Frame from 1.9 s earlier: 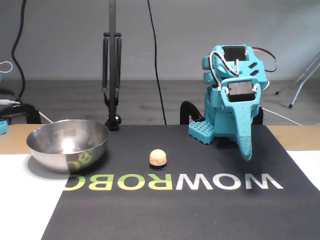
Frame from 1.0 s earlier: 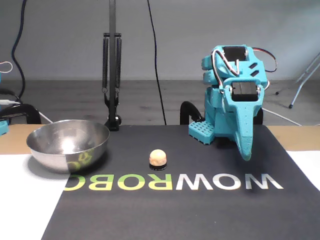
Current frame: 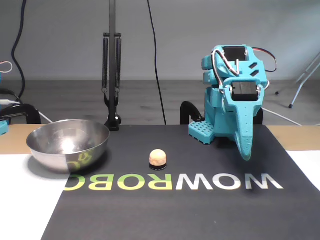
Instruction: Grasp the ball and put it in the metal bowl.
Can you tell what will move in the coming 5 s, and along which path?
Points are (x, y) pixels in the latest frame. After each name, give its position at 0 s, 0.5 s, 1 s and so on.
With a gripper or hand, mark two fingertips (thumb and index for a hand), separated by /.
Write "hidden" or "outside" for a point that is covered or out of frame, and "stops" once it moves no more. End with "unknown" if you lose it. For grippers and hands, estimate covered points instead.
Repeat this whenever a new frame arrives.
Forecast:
gripper: (247, 156)/(247, 156) (247, 156)/(247, 156) (250, 156)/(250, 156) (237, 134)/(237, 134) (224, 116)/(224, 116) (210, 107)/(210, 107) (203, 115)/(203, 115) (202, 122)/(202, 122) (199, 123)/(199, 123) (195, 127)/(195, 127) (196, 132)/(196, 132)

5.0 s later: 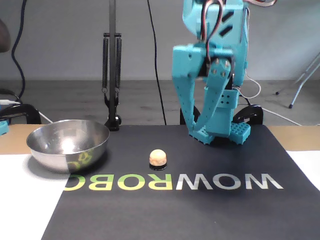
gripper: (196, 132)/(196, 132) (198, 130)/(198, 130) (200, 128)/(200, 128) (187, 126)/(187, 126) (176, 125)/(176, 125) (166, 133)/(166, 133) (160, 135)/(160, 135) (157, 145)/(157, 145) (157, 145)/(157, 145) (156, 146)/(187, 155) (155, 145)/(185, 155)

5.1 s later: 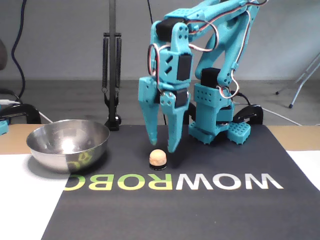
peach ball with black base: (158, 159) (158, 159) (158, 159) (158, 159) (158, 159) (157, 159) (156, 159) (155, 159) (155, 159) (154, 158) (150, 150)
gripper: (154, 145)/(184, 155) (154, 151)/(183, 161) (154, 152)/(183, 162) (151, 156)/(180, 167) (152, 156)/(181, 167) (153, 158)/(182, 168) (149, 162)/(177, 172) (148, 162)/(175, 172) (148, 162)/(172, 171) (148, 162)/(172, 171) (144, 154)/(167, 163)

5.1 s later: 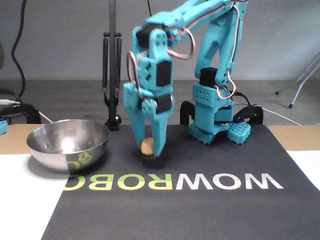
peach ball with black base: (149, 148) (147, 120) (146, 118) (146, 117) (145, 115) (125, 114) (104, 112) (90, 115) (81, 121) (73, 126) (73, 126)
gripper: (143, 149)/(166, 158) (141, 124)/(163, 131) (140, 117)/(160, 125) (141, 117)/(152, 127) (142, 116)/(145, 128) (129, 118)/(117, 130) (107, 115)/(83, 123) (88, 117)/(61, 123) (80, 124)/(51, 130) (76, 130)/(48, 136) (76, 129)/(48, 135)

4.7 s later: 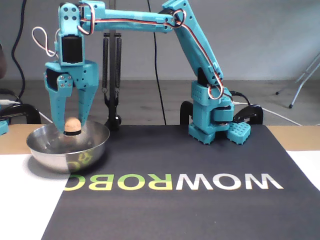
peach ball with black base: (73, 126) (73, 126) (65, 148) (58, 158) (59, 160) (60, 160) (60, 160) hidden hidden hidden hidden
gripper: (76, 129)/(48, 135) (76, 129)/(48, 135) (76, 129)/(42, 136) (76, 128)/(42, 135) (76, 129)/(60, 132) (76, 127)/(76, 127) (80, 127)/(80, 128) (93, 125)/(93, 125) (125, 121)/(125, 121) (164, 118)/(164, 118) (210, 125)/(210, 125)

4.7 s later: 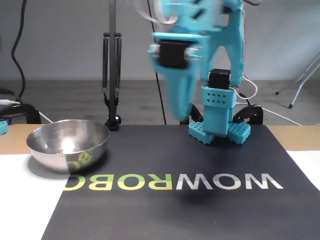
human hand: outside outside outside outside outside (0, 46)/(4, 42) (1, 68)/(9, 61) (1, 70)/(9, 63) (1, 70)/(9, 62) outside outside
gripper: (182, 121)/(182, 121) (232, 130)/(232, 130) (256, 153)/(256, 153) (256, 170)/(256, 170) (255, 159)/(255, 159) (253, 151)/(253, 150) (249, 150)/(249, 150) (246, 156)/(246, 156) stops

